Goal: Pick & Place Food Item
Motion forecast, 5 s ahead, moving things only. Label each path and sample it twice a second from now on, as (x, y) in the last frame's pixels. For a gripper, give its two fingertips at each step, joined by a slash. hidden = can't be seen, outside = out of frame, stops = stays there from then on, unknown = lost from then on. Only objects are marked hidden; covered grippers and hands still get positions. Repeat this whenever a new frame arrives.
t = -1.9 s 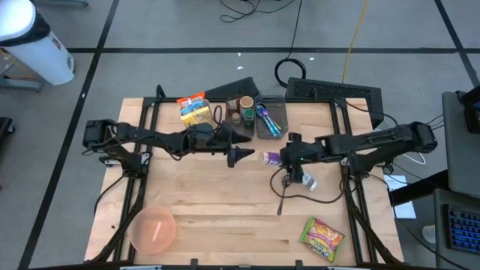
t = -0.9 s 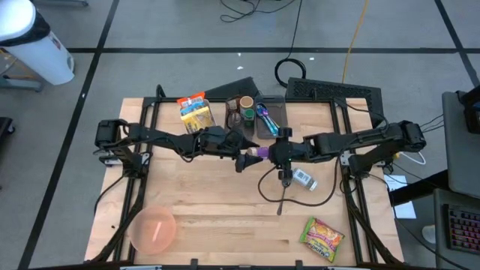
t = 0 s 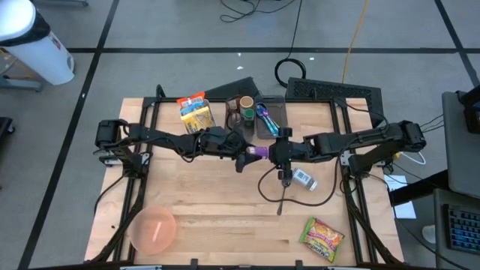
robot's right gripper: (270, 158)/(270, 147) (270, 160)/(270, 146) (281, 153)/(282, 138) (283, 156)/(285, 142) (297, 158)/(294, 147) (285, 159)/(283, 149) (277, 158)/(274, 149) (273, 157)/(270, 150) (269, 155)/(266, 147) (268, 157)/(264, 149) (268, 158)/(264, 151)

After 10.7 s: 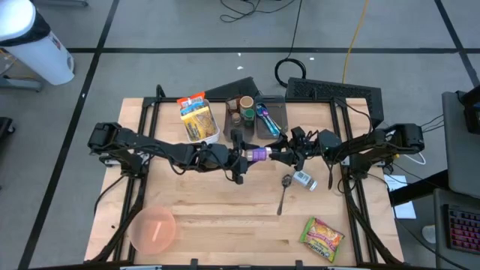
robot's right gripper: (270, 157)/(265, 150) (269, 157)/(265, 151) (269, 157)/(265, 151) (269, 157)/(265, 151) (269, 154)/(265, 148) (270, 148)/(266, 142) (269, 145)/(267, 139) (269, 146)/(266, 140) (265, 147)/(262, 141) (265, 149)/(262, 142) (268, 152)/(263, 142)

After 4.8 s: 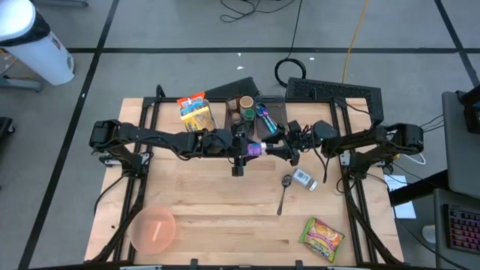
purple-labelled spice bottle: (258, 149) (257, 148) (257, 149) (256, 149) (256, 148) (256, 148) (256, 148) (256, 148) (254, 145) (249, 123) (242, 115)
robot's left gripper: (258, 143)/(259, 155) (258, 141)/(258, 153) (257, 142)/(258, 154) (257, 142)/(258, 154) (257, 140)/(258, 152) (257, 141)/(258, 153) (257, 141)/(258, 153) (258, 138)/(259, 154) (247, 145)/(247, 164) (230, 167)/(227, 183) (226, 170)/(222, 185)
robot's right gripper: (266, 151)/(261, 142) (267, 150)/(264, 141) (266, 149)/(263, 141) (266, 150)/(262, 142) (262, 148)/(259, 141) (261, 150)/(259, 143) (261, 150)/(259, 144) (262, 150)/(259, 144) (260, 147)/(258, 140) (253, 127)/(255, 118) (246, 113)/(249, 105)

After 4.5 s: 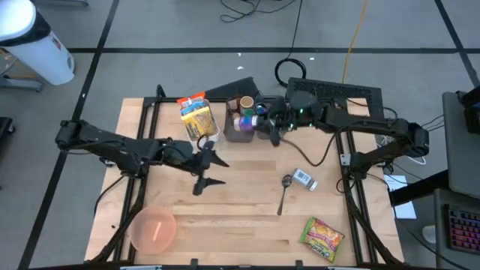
purple-labelled spice bottle: (249, 123) (242, 115) (237, 103) (240, 101) (238, 111) (240, 119) (244, 125) (246, 128) stops
robot's right gripper: (253, 127)/(255, 118) (246, 113)/(249, 105) (239, 106)/(241, 96) (241, 103)/(243, 94) (239, 116)/(241, 107) (242, 123)/(244, 115) (248, 129)/(249, 120) (250, 132)/(250, 123) (249, 132)/(249, 123) (247, 133)/(246, 122) (247, 129)/(246, 118)

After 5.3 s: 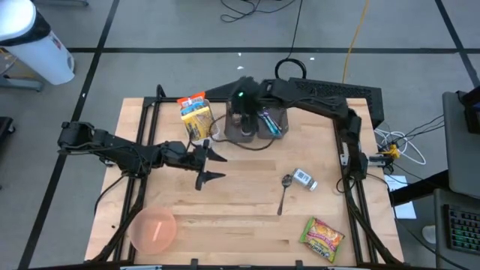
robot's right gripper: (242, 118)/(243, 105) (260, 57)/(269, 42) (265, 60)/(272, 49) (255, 90)/(259, 80) (281, 90)/(288, 81) (274, 91)/(279, 82) (267, 94)/(271, 87) (255, 104)/(258, 97) (252, 112)/(254, 105) (251, 104)/(254, 96) (271, 136)/(273, 128)

